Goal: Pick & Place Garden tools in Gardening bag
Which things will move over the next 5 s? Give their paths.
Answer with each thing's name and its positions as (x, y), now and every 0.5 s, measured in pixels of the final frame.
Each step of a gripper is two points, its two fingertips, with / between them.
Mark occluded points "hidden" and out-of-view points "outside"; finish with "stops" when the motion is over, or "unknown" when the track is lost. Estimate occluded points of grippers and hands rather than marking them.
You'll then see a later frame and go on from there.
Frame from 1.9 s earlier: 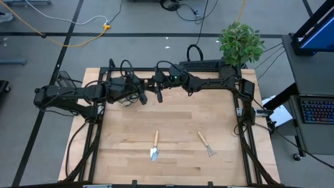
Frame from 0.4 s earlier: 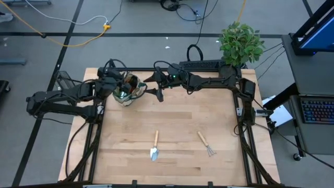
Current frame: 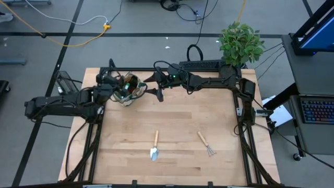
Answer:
wooden-handled hand rake: (207, 144) (207, 144) (207, 144) (207, 144) (207, 144) (207, 144) (206, 144) (206, 144) (200, 141) (192, 136) (178, 123)
robot's left gripper: (121, 76)/(122, 77) (122, 81)/(125, 82) (119, 72)/(128, 77) (127, 78)/(133, 83) (133, 87)/(138, 93) (134, 88)/(138, 95) (134, 89)/(138, 96) (134, 88)/(138, 96) (134, 88)/(138, 96) (134, 88)/(138, 96) (139, 98)/(140, 106)
robot's right gripper: (144, 91)/(144, 82) (145, 92)/(145, 83) (145, 92)/(145, 83) (170, 104)/(168, 96) (196, 123)/(196, 115) (207, 134)/(210, 126) (205, 144)/(208, 137) (203, 143)/(207, 136) (205, 146)/(209, 139) (202, 142)/(203, 141) (174, 124)/(174, 122)

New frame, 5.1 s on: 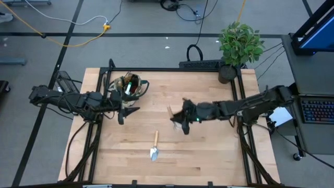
wooden-handled hand rake: (173, 118) (166, 104) (165, 101) (165, 101) (165, 101) (160, 97) (142, 86) (126, 80) (122, 81) (123, 83) (126, 84)
robot's left gripper: (139, 99)/(140, 108) (148, 96)/(149, 105) (160, 92)/(160, 100) (166, 88)/(167, 97) (167, 92)/(167, 94) (165, 91)/(165, 93) (143, 77)/(144, 79) (126, 68)/(128, 70) (120, 71)/(122, 72) (122, 77)/(124, 78) (125, 75)/(127, 76)
robot's right gripper: (171, 119)/(171, 117) (163, 100)/(163, 99) (162, 100)/(162, 98) (162, 101)/(162, 99) (162, 101)/(162, 99) (162, 102)/(163, 99) (163, 105)/(164, 98) (163, 103)/(165, 96) stops

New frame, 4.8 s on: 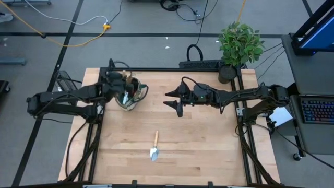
wooden-handled hand rake: (125, 83) (128, 86) (131, 88) (129, 91) stops
robot's left gripper: (124, 75)/(127, 76) (129, 79)/(131, 80) (134, 84)/(135, 85) (133, 82)/(138, 85) (128, 75)/(134, 79) (127, 78)/(130, 83) (125, 83)/(125, 89) stops
robot's right gripper: (163, 102)/(165, 95) (163, 101)/(165, 94) (163, 102)/(165, 95) (163, 102)/(165, 95) (163, 102)/(165, 95) (163, 117)/(163, 109) (163, 137)/(161, 129) (159, 140)/(155, 134) (159, 140)/(154, 134) (159, 140)/(156, 135) (159, 140)/(158, 138)

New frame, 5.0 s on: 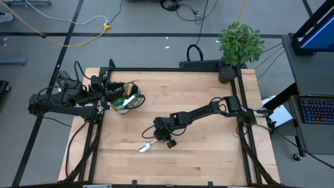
wooden-handled trowel: (151, 144) (150, 137) (148, 126) (148, 126) (148, 126) (148, 126) (148, 126) (148, 126) (143, 118) (135, 104) (128, 91)
robot's left gripper: (125, 84)/(126, 90) (128, 88)/(128, 94) (138, 101)/(138, 106) (145, 108)/(145, 114) (151, 115)/(152, 121) (154, 122)/(155, 129) (157, 125)/(158, 131) (159, 127)/(159, 128) (154, 117)/(155, 119) (137, 92)/(138, 94) (130, 81)/(131, 82)
robot's right gripper: (159, 140)/(158, 138) (158, 135)/(157, 133) (157, 122)/(156, 120) (159, 116)/(158, 115) (159, 120)/(157, 120) (159, 119)/(157, 118) (157, 121)/(156, 120) (158, 121)/(156, 119) (163, 111)/(161, 108) (164, 109)/(163, 105) (164, 108)/(163, 104)

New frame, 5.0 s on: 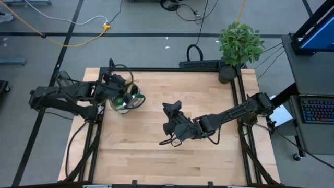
robot's left gripper: (130, 81)/(131, 82) (128, 81)/(129, 82) (127, 86)/(128, 87) (126, 89)/(127, 91) (125, 89)/(129, 92) (126, 82)/(130, 86) (125, 89)/(125, 94) (114, 90)/(112, 97) (113, 94)/(112, 102) (118, 97)/(117, 105) (126, 100)/(125, 107)
robot's right gripper: (164, 108)/(163, 104) (164, 108)/(163, 104) (163, 108)/(163, 104) (163, 106)/(164, 101) (162, 107)/(162, 102) (164, 104)/(164, 99) (178, 97)/(181, 90) (200, 93)/(202, 86) (208, 103)/(209, 96) (217, 109)/(217, 102) (217, 110)/(217, 104)

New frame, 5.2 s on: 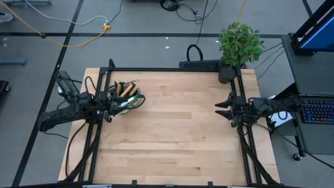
robot's left gripper: (128, 101)/(127, 108) (130, 105)/(128, 113) (131, 107)/(129, 114) (132, 103)/(131, 109) (132, 103)/(131, 109) (132, 103)/(131, 109) (132, 103)/(131, 109) (130, 108)/(128, 115) (128, 122)/(123, 128) stops
robot's right gripper: (215, 111)/(215, 105) (211, 107)/(212, 102) (208, 114)/(208, 110) stops

